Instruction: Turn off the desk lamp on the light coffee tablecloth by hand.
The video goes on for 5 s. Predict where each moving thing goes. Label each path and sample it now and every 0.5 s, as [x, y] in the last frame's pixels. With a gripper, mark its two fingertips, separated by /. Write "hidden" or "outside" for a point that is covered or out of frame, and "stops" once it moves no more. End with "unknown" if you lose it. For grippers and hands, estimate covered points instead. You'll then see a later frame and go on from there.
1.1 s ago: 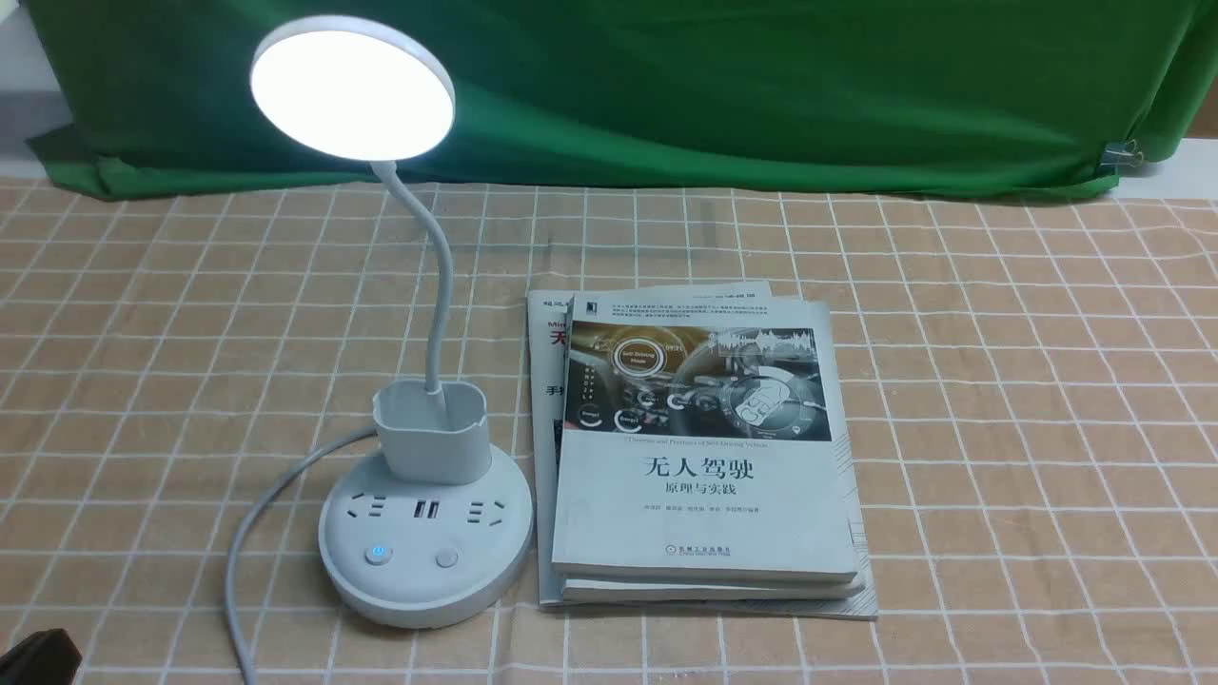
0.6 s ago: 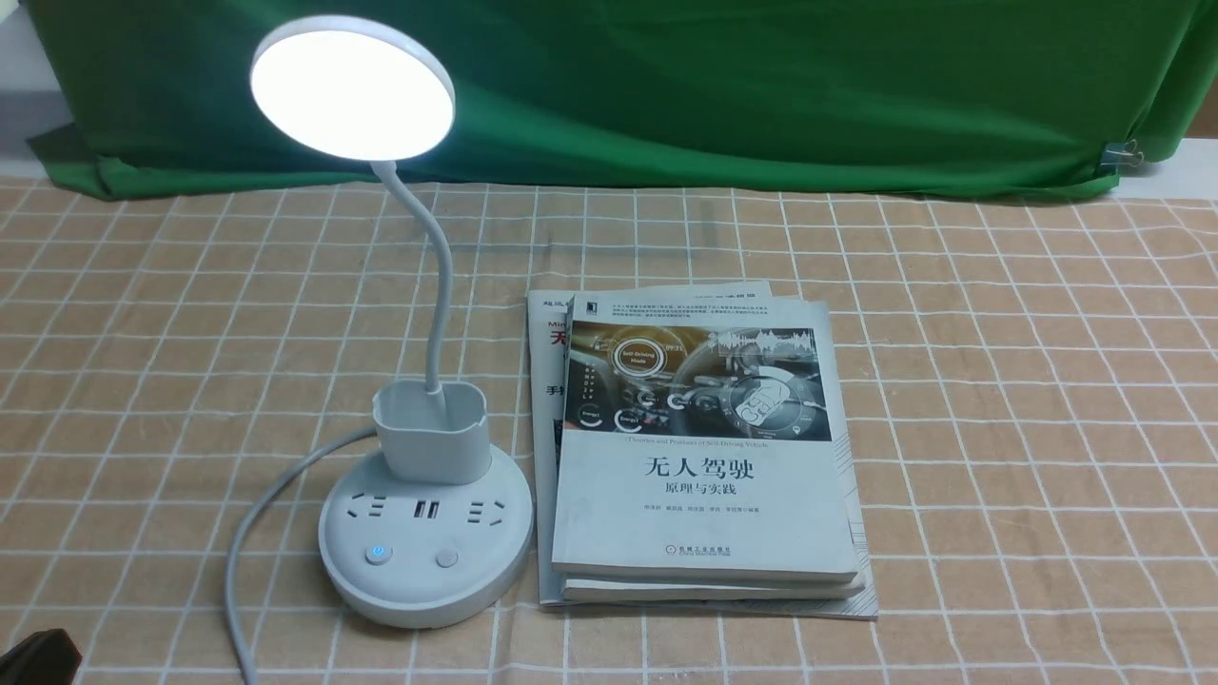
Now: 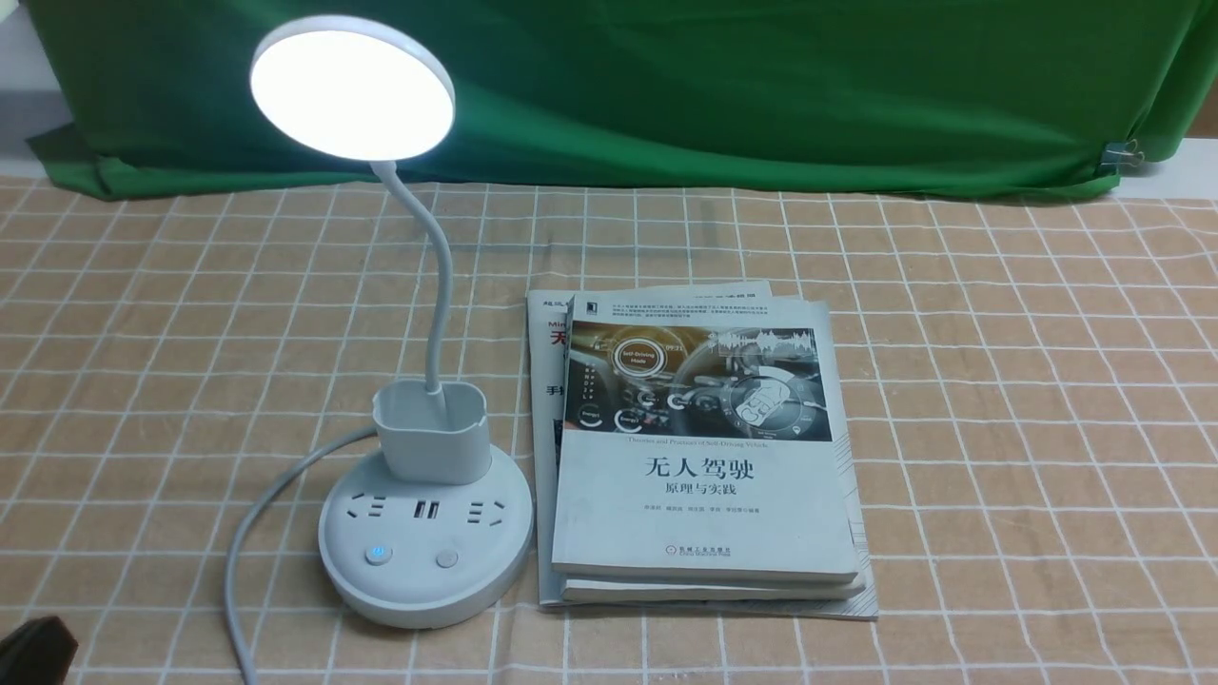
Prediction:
robot's left gripper: [28, 646]/[29, 646] outside [142, 518]/[143, 518] [407, 579]/[407, 579] [462, 555]/[463, 556] [460, 549]/[460, 550] [466, 562]/[466, 562] [460, 526]/[461, 526] [460, 566]/[461, 566] [454, 511]/[455, 511] [433, 512]/[433, 513]

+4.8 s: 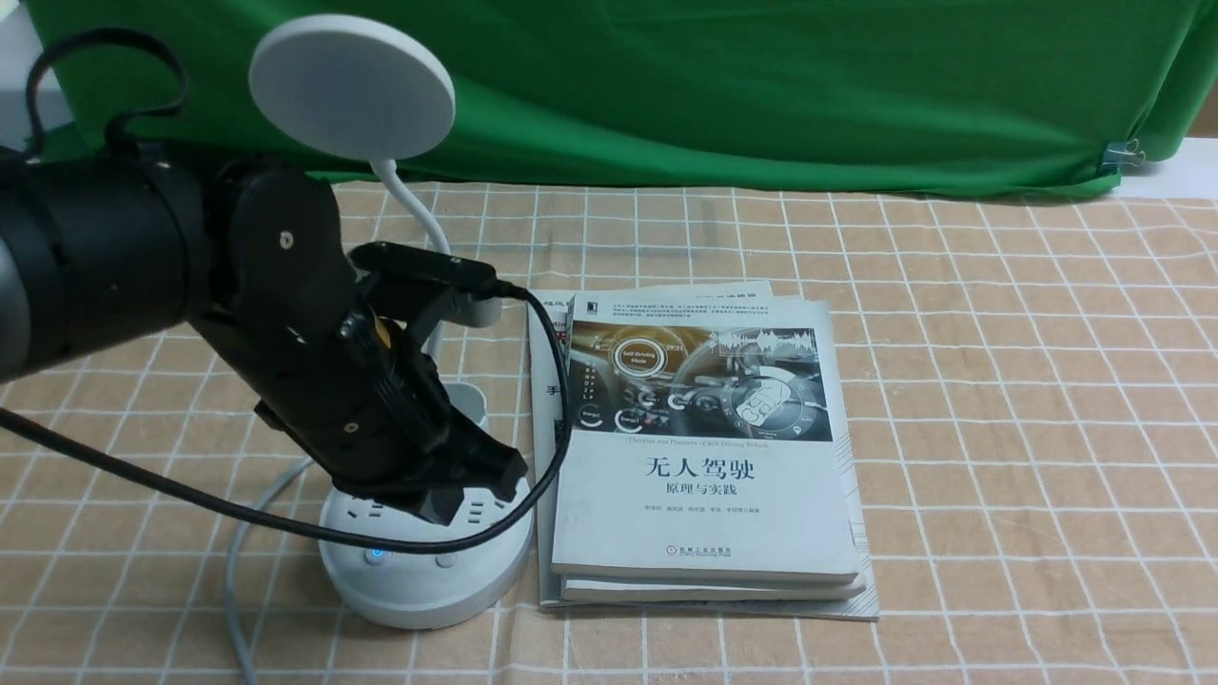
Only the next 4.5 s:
robot's left gripper: [452, 507]/[452, 508] [352, 516]/[353, 516] [199, 558]/[200, 559] [197, 567]/[198, 568] [69, 561]/[70, 562] [20, 666]/[21, 666] [15, 656]/[16, 656] stops

